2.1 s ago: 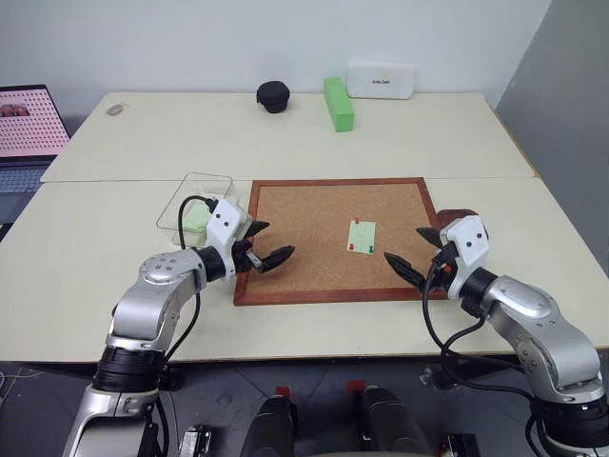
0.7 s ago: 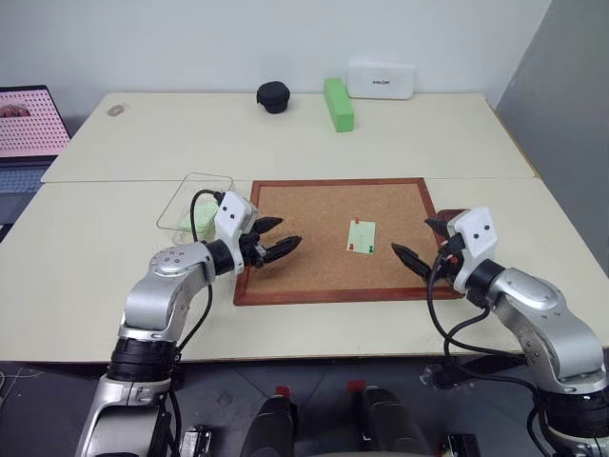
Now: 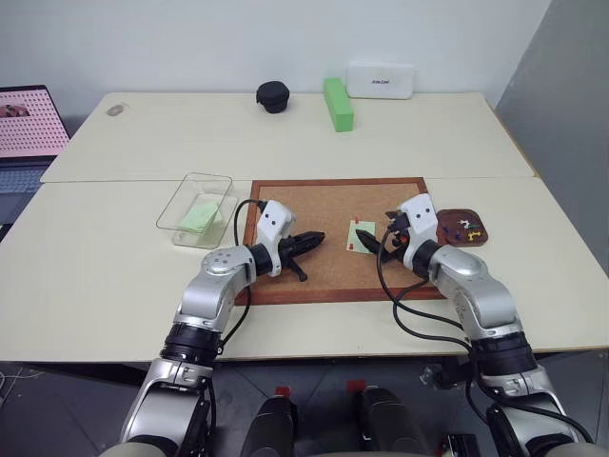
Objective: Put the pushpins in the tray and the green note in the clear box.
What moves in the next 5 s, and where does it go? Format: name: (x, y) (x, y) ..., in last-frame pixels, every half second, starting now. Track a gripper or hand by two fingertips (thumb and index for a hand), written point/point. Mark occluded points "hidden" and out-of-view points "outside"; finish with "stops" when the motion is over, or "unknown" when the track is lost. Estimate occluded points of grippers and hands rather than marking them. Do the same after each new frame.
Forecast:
red pushpin: (357, 221) hidden (357, 221) hidden hidden hidden hidden hidden hidden (459, 231) (459, 231)
left gripper: (324, 236)/(324, 233) (331, 250)/(330, 248) stops
right gripper: (355, 229)/(385, 212) (344, 221)/(372, 205) (344, 221)/(361, 211) (353, 219)/(357, 217) (356, 207)/(359, 205) (405, 195)/(408, 193) (453, 208)/(456, 206) (453, 228)/(459, 224) (432, 237)/(452, 222) (364, 254)/(389, 234) (358, 254)/(374, 240)
human hand: outside outside outside (30, 201)/(41, 197) outside outside outside outside outside (55, 160)/(62, 169) outside

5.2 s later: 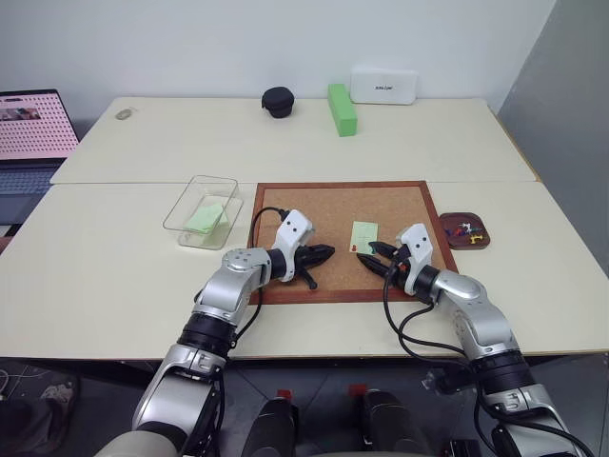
green pushpin: (372, 249) hidden hidden hidden hidden hidden (468, 229) stops
green paper note: (363, 237) (363, 237) (362, 237) (362, 237) (362, 237) (362, 237) (362, 237) (362, 237) (363, 230) (366, 219) (370, 212)
right gripper: (356, 253)/(368, 243) (364, 248)/(367, 244) (367, 233)/(369, 230) (425, 225)/(428, 223) (451, 227)/(461, 219) (426, 228)/(449, 213) (375, 228)/(403, 210) (345, 247)/(367, 229) (339, 245)/(353, 230) (348, 229)/(355, 221) (355, 216)/(357, 213)

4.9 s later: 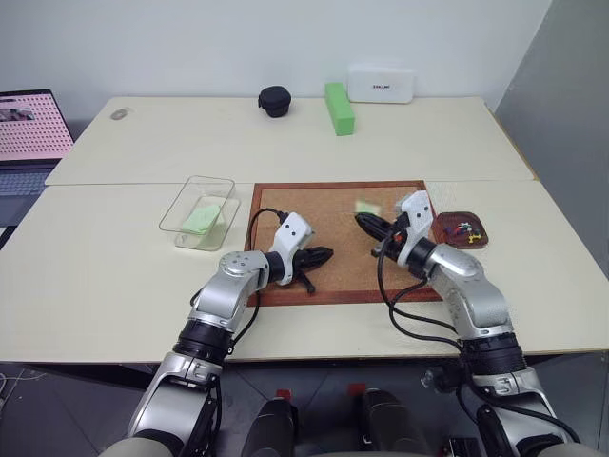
green paper note: (368, 210) (377, 213) (373, 214) (364, 217) (358, 219) (353, 222) (355, 228) (367, 240) (385, 249) (388, 247) (348, 223)
left gripper: (333, 251)/(332, 249) (331, 234)/(330, 232) (340, 214)/(337, 211) (347, 212)/(343, 211) (348, 219)/(344, 219) (347, 227)/(344, 226) (350, 233)/(347, 230) (362, 243)/(360, 240) (380, 251)/(378, 248) (382, 249)/(380, 246) (343, 226)/(342, 223)
right gripper: (355, 216)/(357, 213) (360, 218)/(362, 215) (356, 231)/(357, 228) (346, 241)/(347, 237) (340, 243)/(341, 240) (334, 245)/(336, 240) (389, 211)/(391, 208) (442, 196)/(445, 193) (468, 207)/(473, 205) (458, 209)/(478, 207) (429, 207)/(464, 199)

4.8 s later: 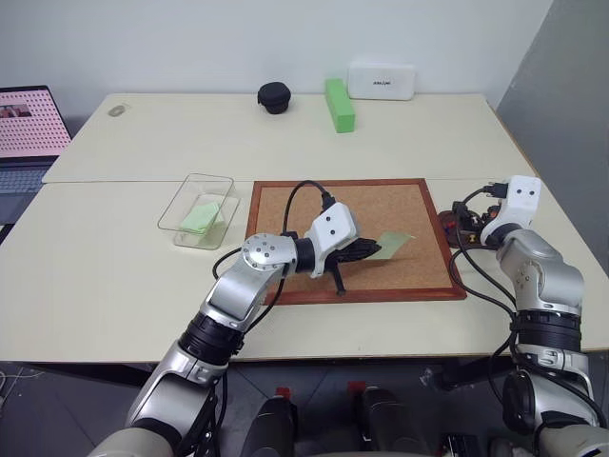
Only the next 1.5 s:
green paper note: (387, 246) (288, 190) (193, 164) (200, 201)
left gripper: (382, 248)/(380, 245) (285, 193)/(286, 192) (187, 166)/(191, 166) (182, 189)/(193, 185)
right gripper: (454, 204)/(491, 203) (391, 212)/(424, 194) (344, 225)/(371, 193) (336, 233)/(362, 197)

